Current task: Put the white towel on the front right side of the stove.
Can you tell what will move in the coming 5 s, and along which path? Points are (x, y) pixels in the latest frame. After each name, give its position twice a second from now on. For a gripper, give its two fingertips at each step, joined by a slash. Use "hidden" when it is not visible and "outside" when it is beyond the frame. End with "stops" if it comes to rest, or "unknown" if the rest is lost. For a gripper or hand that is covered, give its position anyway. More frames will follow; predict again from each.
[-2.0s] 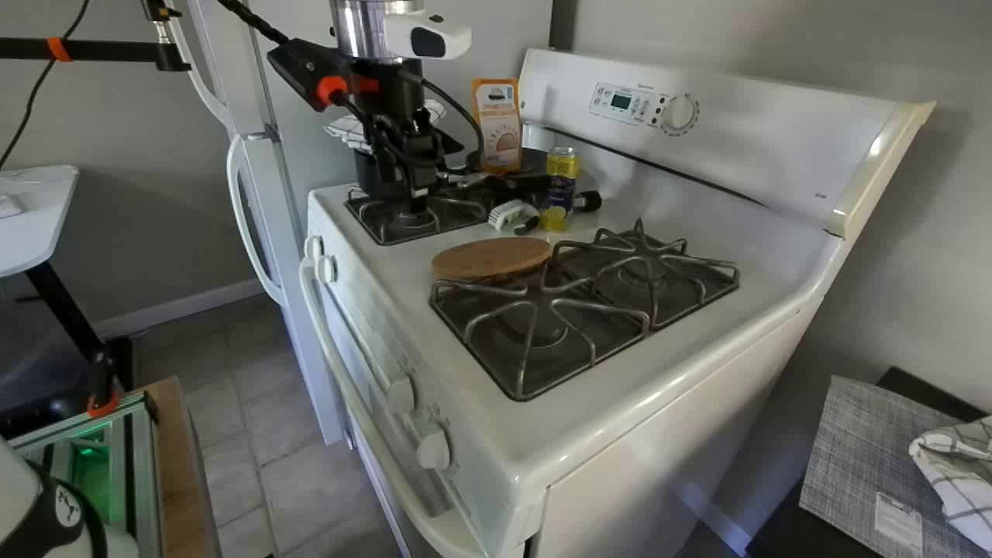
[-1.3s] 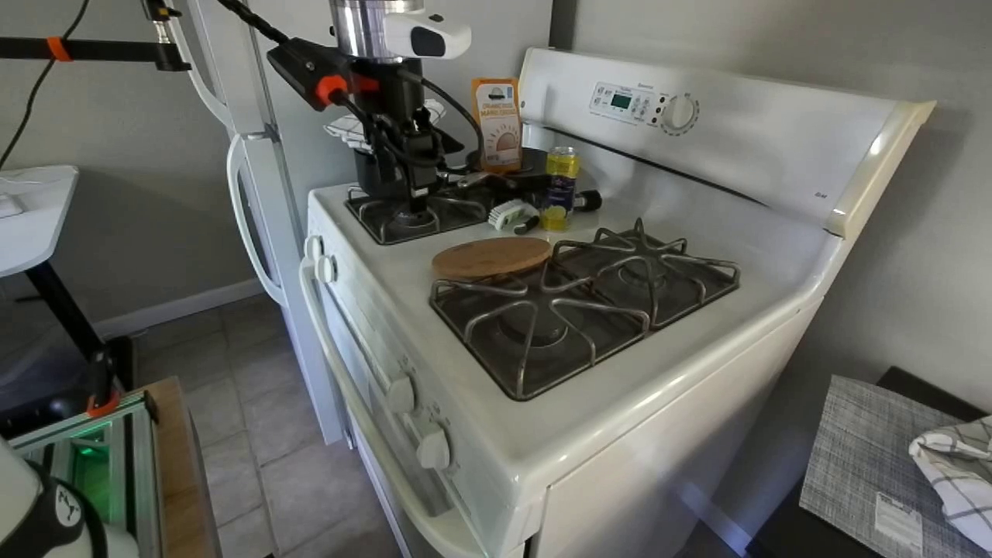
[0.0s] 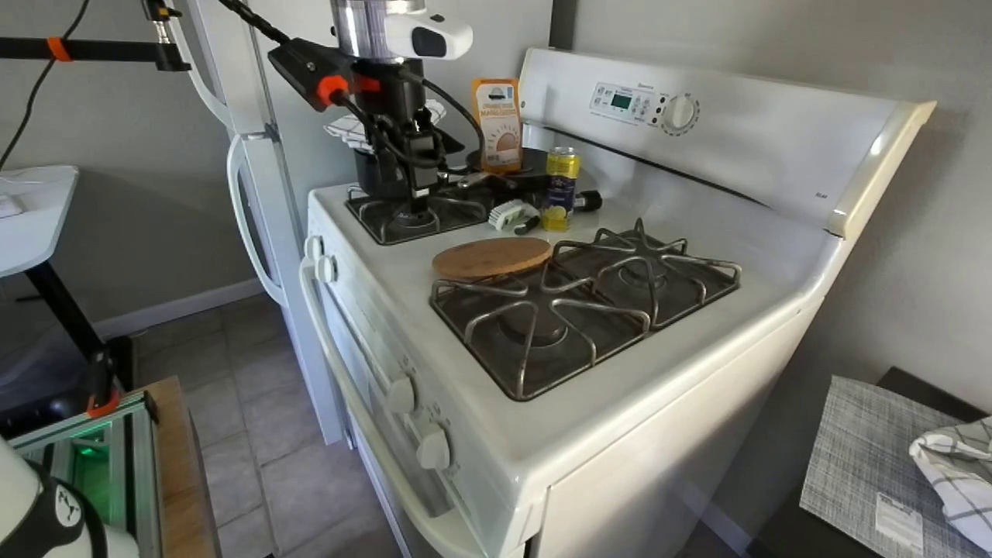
gripper: (420, 211)/(392, 184) (532, 197)/(489, 162) (603, 154)/(536, 122) (599, 154)/(532, 122) (533, 136)/(474, 111) (475, 117)/(417, 93) (429, 106)/(372, 79) (430, 109)/(376, 83) (435, 125)/(386, 101) (429, 139)/(393, 121) (417, 138)/(406, 132)

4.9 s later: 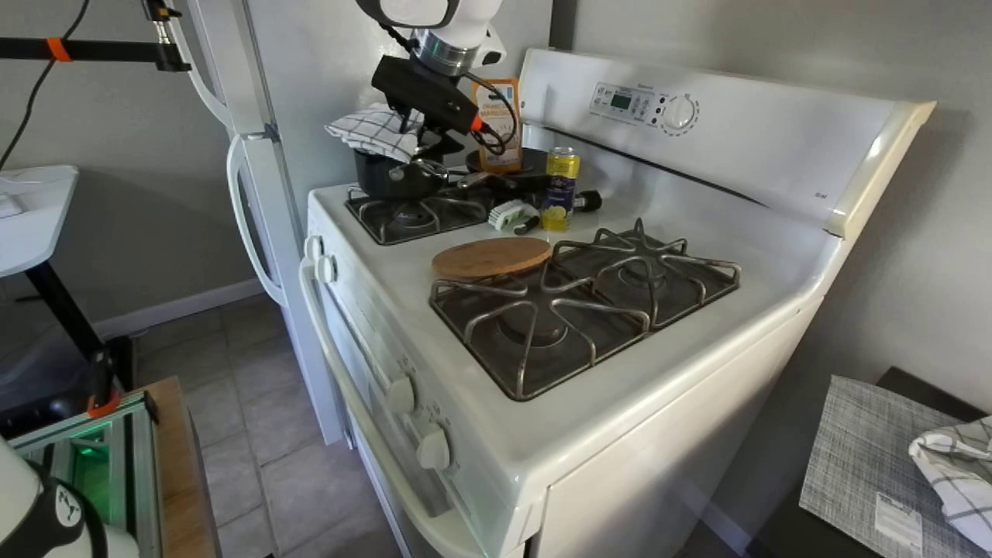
white checkered towel: (384, 130) (384, 127) (387, 122) (390, 117) (393, 118) (398, 136) (416, 191) (442, 261) (487, 295) (510, 302) (527, 302)
gripper: (419, 139)/(404, 131) (414, 125)/(411, 123) (407, 59)/(402, 58) (390, 32)/(385, 29) (402, 48)/(395, 46) (404, 58)/(397, 56) (443, 125)/(437, 124) (461, 205)/(460, 207) (501, 242)/(500, 242) (533, 251)/(530, 251) (582, 252)/(578, 253)

